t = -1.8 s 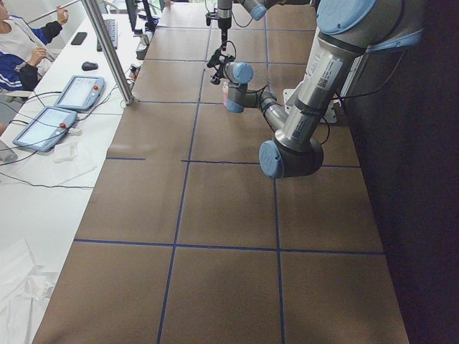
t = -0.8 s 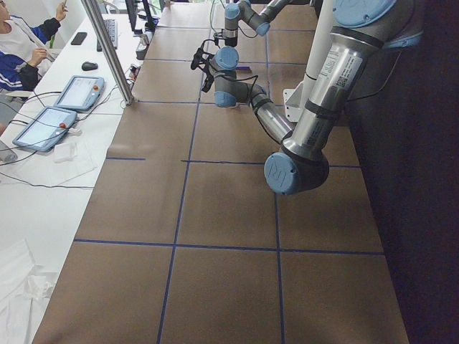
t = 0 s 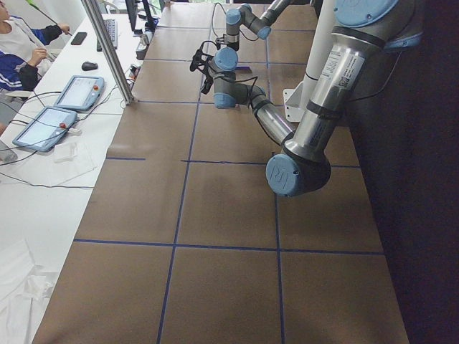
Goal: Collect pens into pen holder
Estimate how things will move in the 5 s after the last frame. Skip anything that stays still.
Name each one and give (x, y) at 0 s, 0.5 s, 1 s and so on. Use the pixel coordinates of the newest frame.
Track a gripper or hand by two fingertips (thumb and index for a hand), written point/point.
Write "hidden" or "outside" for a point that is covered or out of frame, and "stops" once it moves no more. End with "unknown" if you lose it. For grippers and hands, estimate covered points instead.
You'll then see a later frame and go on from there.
purple pen: (240, 68) (240, 68) (240, 68) (240, 68) (239, 67) (232, 61) (221, 51) (219, 56) (222, 64) (225, 72) (228, 80)
hand on the right: (67, 29)/(70, 33) (62, 11)/(67, 13) (60, 11)/(65, 12) (63, 15)/(68, 17) (63, 10)/(70, 11) (61, 7)/(68, 8) (60, 9)/(67, 11) (60, 4)/(65, 7) (59, 3)/(64, 6) (58, 3)/(62, 5) (57, 2)/(60, 5)
robot's left gripper: (204, 89)/(211, 72) (204, 89)/(211, 72) (204, 89)/(211, 72) (204, 89)/(211, 72) (204, 90)/(212, 73) (205, 92)/(212, 75) (198, 103)/(205, 86) (192, 118)/(201, 102) (189, 128)/(199, 112) (189, 131)/(199, 115) (189, 132)/(199, 116)
robot's right gripper: (233, 70)/(232, 62) (234, 70)/(233, 63) (234, 70)/(234, 66) (234, 70)/(234, 66) (234, 69)/(233, 67) (227, 60)/(227, 59) (213, 49)/(212, 47) (211, 51)/(210, 50) (217, 61)/(216, 60) (220, 70)/(219, 69) (221, 75)/(219, 73)

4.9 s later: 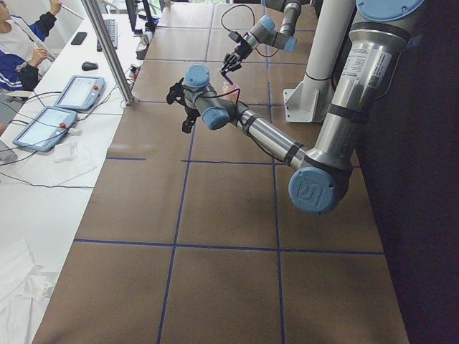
purple pen: (227, 78) (229, 87) (231, 95) stops
robot's left gripper: (189, 132)/(199, 116) (189, 133)/(199, 117) (189, 133)/(199, 117) (188, 134)/(198, 118) (183, 139)/(193, 123) (172, 155)/(183, 137) (171, 197)/(177, 175) (174, 255)/(181, 228) (191, 278)/(196, 249) (189, 269)/(193, 240) (193, 260)/(197, 232)
robot's right gripper: (220, 74)/(219, 72) (223, 78)/(222, 76) (225, 80)/(222, 77) (229, 78)/(222, 70) (225, 59)/(218, 51) (214, 35)/(211, 26) (212, 14)/(211, 6) (218, 3)/outside (221, 2)/outside outside outside

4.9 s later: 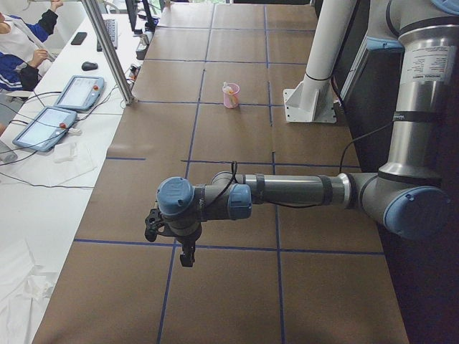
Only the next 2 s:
robot's left gripper: (192, 261)/(196, 233) (197, 261)/(201, 234) (200, 263)/(203, 236) stops

